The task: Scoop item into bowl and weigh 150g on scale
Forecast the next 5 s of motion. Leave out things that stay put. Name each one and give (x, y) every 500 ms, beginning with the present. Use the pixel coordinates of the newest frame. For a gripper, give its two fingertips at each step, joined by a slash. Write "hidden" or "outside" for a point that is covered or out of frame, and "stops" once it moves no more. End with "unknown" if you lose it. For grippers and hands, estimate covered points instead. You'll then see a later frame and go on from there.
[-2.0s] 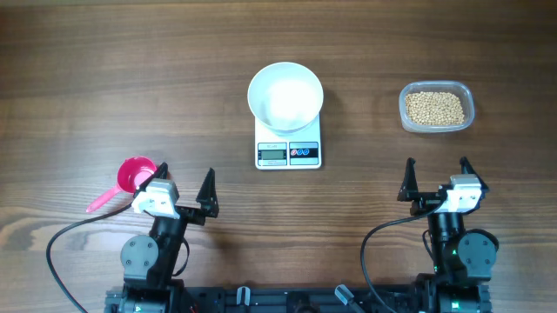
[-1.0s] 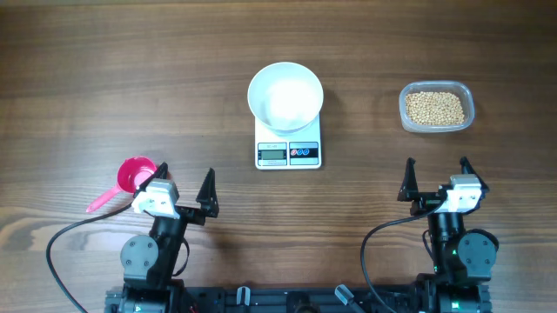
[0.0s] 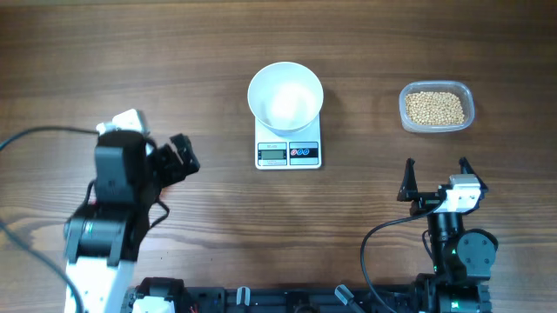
pink measuring scoop: (139, 180) (144, 183) (141, 184) (152, 181) (176, 168) (200, 155) (214, 147) stops
robot's left gripper: (142, 156)/(187, 140) (152, 171)/(188, 150) (139, 178)/(165, 155) (169, 158)/(169, 158) (223, 121)/(223, 121) (211, 135)/(225, 112) (174, 138)/(200, 118) (197, 170)/(238, 160) (191, 162)/(228, 156) (205, 162)/(225, 162) (212, 162)/(219, 161)

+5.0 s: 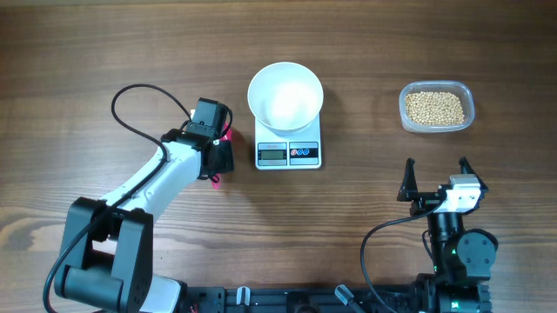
pink measuring scoop: (214, 146) (213, 145) (216, 119) (234, 119) (238, 118) (238, 118) (238, 118) (237, 118) (238, 117) (341, 103) (425, 85)
robot's left gripper: (212, 162)/(219, 161) (215, 162)/(220, 161) (220, 130)/(224, 126) (253, 134)/(255, 129) (255, 130)/(256, 124) (255, 130)/(256, 124) (255, 130)/(256, 125) (254, 130)/(255, 124) (251, 148)/(266, 106) (216, 134)/(249, 115) (238, 138)/(283, 136)
robot's right gripper: (410, 159)/(460, 158) (410, 159)/(460, 158) (398, 160)/(432, 160) (390, 165)/(392, 167) (315, 165)/(334, 149) (262, 139)/(284, 128) (256, 132)/(271, 125) (253, 130)/(258, 127) (261, 129)/(262, 129) (357, 115)/(358, 115) (424, 86)/(424, 86)

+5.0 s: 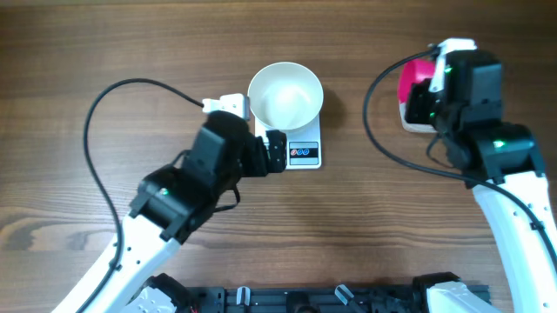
pink measuring scoop: (425, 85) (433, 82) (453, 80) (455, 78) (455, 78) (455, 78) (455, 78) (454, 80) (453, 86) (438, 65) (425, 57)
robot's left gripper: (238, 138)/(283, 136) (255, 134)/(302, 144) (295, 147)/(295, 147) (294, 152)/(294, 152) (295, 150)/(295, 150) (295, 150)/(295, 151) (295, 150)/(295, 150) (292, 154)/(292, 154) (245, 164)/(253, 166) (226, 160)/(273, 170) (226, 160)/(273, 170)
robot's right gripper: (424, 86)/(424, 86) (433, 83)/(433, 83) (460, 83)/(460, 83) (463, 81)/(463, 81) (463, 81)/(463, 81) (463, 81)/(463, 81) (463, 81)/(463, 81) (462, 83)/(463, 84) (461, 87)/(462, 87) (447, 74)/(447, 74) (438, 44)/(439, 43)

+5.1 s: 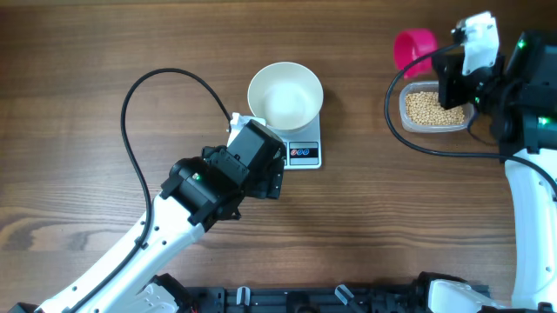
pink measuring scoop: (422, 57) (459, 86) (473, 86) (463, 97) (449, 105) (443, 107) (442, 106) (442, 104) (441, 105) (443, 105) (446, 104)
robot's right gripper: (435, 61)/(436, 61) (470, 82)/(470, 82) (470, 84)/(471, 84) (453, 91)/(453, 91) (432, 99)/(433, 99) (424, 105)/(424, 105) (427, 103)/(428, 103) (433, 100)/(433, 100) (433, 101)/(434, 101) (446, 101)/(446, 101) (442, 99)/(442, 99)

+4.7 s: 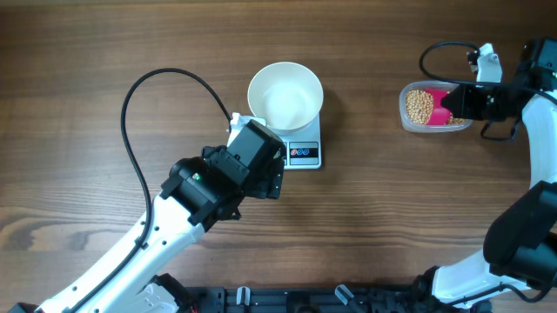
pink measuring scoop: (443, 105) (449, 104) (454, 103) (453, 92) (420, 70) (342, 59) (309, 65) (308, 67) (308, 66) (303, 68) (296, 70)
robot's right gripper: (444, 102)/(444, 102) (449, 98)/(449, 98) (474, 100)/(474, 100) (483, 96)/(483, 96) (471, 75)/(471, 75) (358, 46)/(358, 46) (326, 57)/(326, 57) (323, 59)/(323, 59) (321, 63)/(321, 63) (309, 68)/(309, 68) (303, 71)/(303, 70)

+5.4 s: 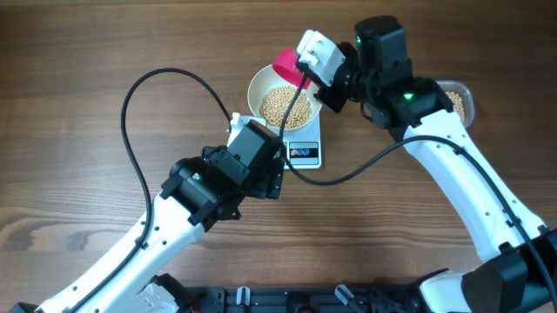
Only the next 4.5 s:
pink measuring scoop: (297, 70) (440, 71) (438, 89) (435, 106) (428, 107) (426, 106) (428, 104) (430, 103) (437, 103) (446, 103)
robot's right gripper: (305, 69)/(305, 69) (443, 60)/(444, 60) (439, 86)/(440, 86) (419, 88)/(419, 88) (421, 91)/(422, 91) (413, 92)/(413, 92) (424, 89)/(425, 89) (436, 88)/(436, 88) (450, 97)/(450, 97) (477, 95)/(477, 95)

